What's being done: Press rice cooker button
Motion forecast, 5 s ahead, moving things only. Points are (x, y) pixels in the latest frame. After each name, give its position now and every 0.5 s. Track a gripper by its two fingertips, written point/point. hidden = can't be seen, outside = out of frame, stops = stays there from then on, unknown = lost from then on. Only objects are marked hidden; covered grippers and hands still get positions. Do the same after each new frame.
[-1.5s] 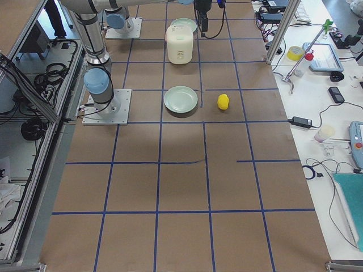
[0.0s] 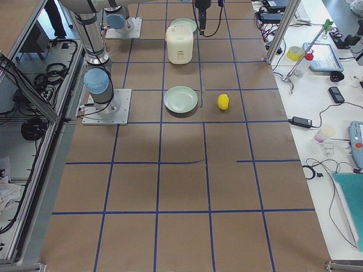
white rice cooker lid: (180, 32) (180, 32) (180, 32) (180, 32) (180, 32) (180, 32) (180, 32) (180, 32) (180, 32) (180, 30) (180, 22)
robot gripper: (202, 35)/(202, 33) (200, 36)/(200, 34) (196, 33)/(196, 32) (191, 31)/(191, 30) (187, 33)/(187, 32) (184, 37)/(184, 36) (183, 38)/(183, 37) (183, 38)/(183, 37) (183, 38)/(183, 37) (185, 37)/(185, 36) (196, 36)/(196, 35)

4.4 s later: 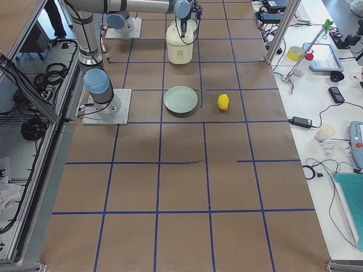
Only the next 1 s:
white rice cooker lid: (180, 31) (180, 24) (180, 16)
robot gripper: (183, 37)/(183, 36) (194, 36)/(194, 35) (204, 35)/(204, 34)

